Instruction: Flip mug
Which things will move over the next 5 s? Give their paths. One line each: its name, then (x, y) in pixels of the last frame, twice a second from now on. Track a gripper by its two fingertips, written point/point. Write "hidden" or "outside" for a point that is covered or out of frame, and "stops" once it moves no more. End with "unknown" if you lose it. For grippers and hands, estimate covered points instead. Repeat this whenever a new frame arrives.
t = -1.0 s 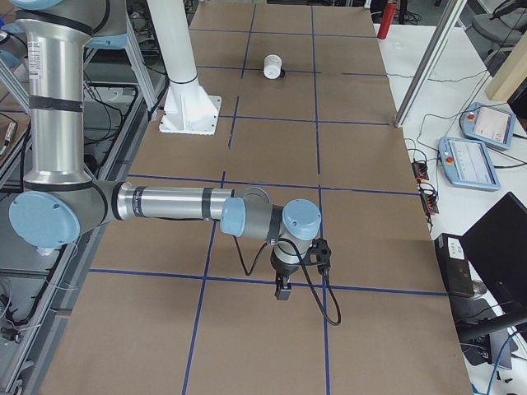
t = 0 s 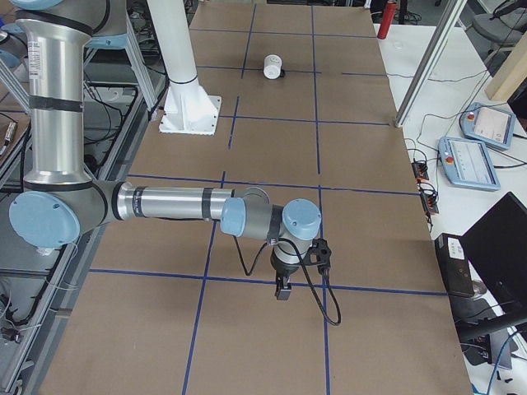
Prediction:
white mug with black handle: (273, 67) (273, 67) (273, 67) (273, 67) (273, 67) (273, 67) (273, 67) (272, 67) (273, 69) (278, 73) (287, 82)
left gripper: outside outside outside (287, 30)/(287, 27) (283, 41)/(284, 38) (280, 52)/(280, 48) (276, 59)/(276, 55) (272, 62)/(272, 58) (273, 64)/(273, 61) (279, 68)/(278, 65) (290, 80)/(289, 76)

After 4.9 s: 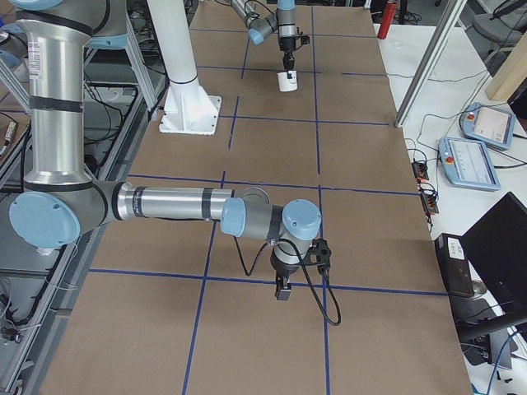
white mug with black handle: (287, 81) (286, 90) (285, 99) (284, 108) stops
left gripper: (290, 78)/(289, 75) (290, 89)/(289, 86) (289, 101)/(288, 97) (289, 112)/(288, 108) (292, 109)/(291, 105) (296, 106)/(293, 103) (300, 72)/(299, 69) outside outside outside outside

